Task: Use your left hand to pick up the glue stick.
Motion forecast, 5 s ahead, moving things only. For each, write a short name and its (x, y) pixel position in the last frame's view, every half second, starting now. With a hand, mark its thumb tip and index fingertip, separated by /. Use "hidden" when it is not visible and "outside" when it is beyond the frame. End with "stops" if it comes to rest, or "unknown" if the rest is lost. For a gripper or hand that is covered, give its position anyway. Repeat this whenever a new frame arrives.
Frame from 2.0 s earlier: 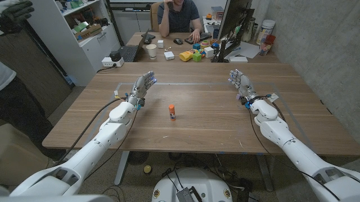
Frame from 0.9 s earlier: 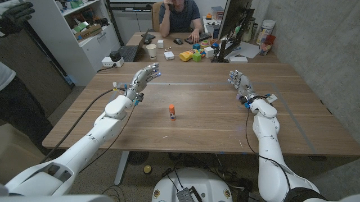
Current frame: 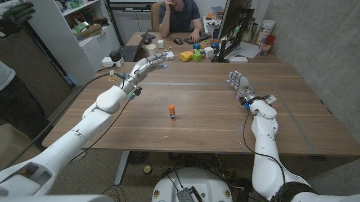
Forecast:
left robot hand: (166, 66)/(167, 53) (169, 64)/(172, 52) (176, 65)/(181, 53) (185, 70)/(192, 57) (190, 77)/(199, 63) (188, 84)/(196, 69) (185, 91)/(193, 75) (182, 98)/(190, 82) (177, 104)/(186, 88) (176, 107)/(184, 93) (175, 111)/(184, 97)
bare human hand on the left: (169, 4)/(173, 3) (169, 4)/(173, 3) (168, 4)/(172, 3) (167, 3)/(170, 2) (167, 4)/(170, 2) (167, 4)/(170, 2) (167, 4)/(170, 2) (167, 3)/(171, 2) (165, 2)/(169, 1) (160, 4)/(164, 4) (157, 3)/(161, 3)
bare human hand on the right: (189, 38)/(192, 42) (189, 38)/(192, 42) (189, 38)/(192, 42) (189, 38)/(192, 42) (189, 38)/(192, 42) (189, 38)/(192, 42) (189, 38)/(192, 42) (185, 35)/(187, 38) (177, 30)/(175, 32) (177, 31)/(175, 32) (173, 27)/(172, 30)

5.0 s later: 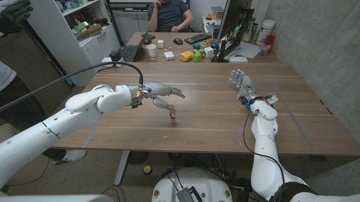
orange glue stick: (172, 112) (172, 112) (172, 112) (171, 113) (169, 110) (167, 104) (167, 100) (169, 98) hidden hidden hidden
left robot hand: (175, 111)/(184, 97) (175, 117)/(185, 103) (171, 118)/(184, 107) (168, 120)/(180, 111) (165, 115)/(174, 111) (163, 106)/(171, 108) (164, 103)/(171, 105) (166, 100)/(172, 103) (165, 97)/(171, 98) (164, 93)/(170, 93) (163, 88)/(168, 87)

